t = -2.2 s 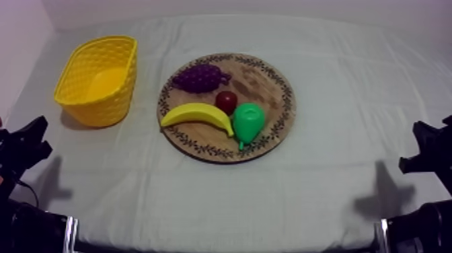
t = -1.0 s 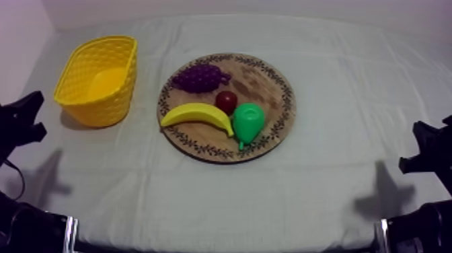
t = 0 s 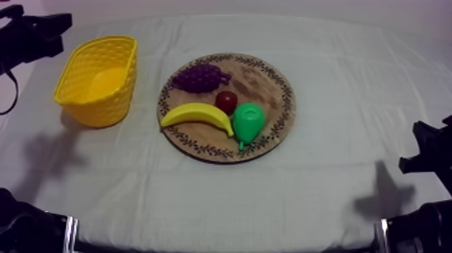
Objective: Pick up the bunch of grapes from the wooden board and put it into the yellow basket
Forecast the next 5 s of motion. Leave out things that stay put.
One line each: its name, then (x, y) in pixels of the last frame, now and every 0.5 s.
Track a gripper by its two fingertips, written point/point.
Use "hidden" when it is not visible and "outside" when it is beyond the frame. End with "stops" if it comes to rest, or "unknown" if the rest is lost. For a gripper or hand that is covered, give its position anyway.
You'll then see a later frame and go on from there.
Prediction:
robot's left gripper: (69, 24)/(69, 24) outside outside outside (176, 19)/(176, 19) (170, 23)/(177, 28) (157, 25)/(187, 52) (166, 37)/(192, 66) (181, 61)/(202, 89) (189, 70)/(209, 96) (191, 73)/(208, 93)

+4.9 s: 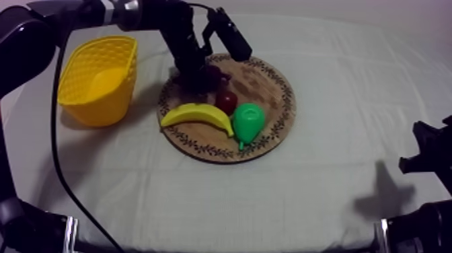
purple grape bunch: (201, 79) (199, 74) (198, 69) (192, 62) (165, 53) (138, 43) (90, 56) (85, 48) (95, 60) (105, 73) (114, 85)
robot's left gripper: (191, 72)/(209, 94) (193, 74)/(207, 91) (192, 73)/(206, 89) (180, 59)/(195, 77) (157, 70)/(175, 91) (120, 45)/(143, 58) (75, 62)/(98, 63) (73, 54)/(97, 52) (82, 74)/(106, 74) (90, 76)/(113, 77) (85, 80)/(116, 78)

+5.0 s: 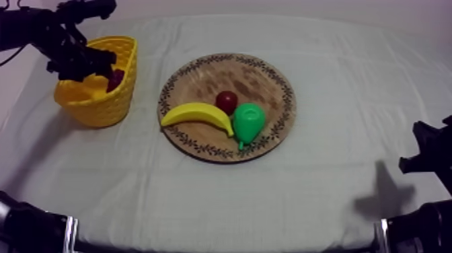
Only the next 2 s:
robot's left gripper: (85, 80)/(116, 78) (81, 78)/(100, 76) (71, 103)/(71, 103) (63, 136)/(64, 136) (52, 133)/(52, 133)

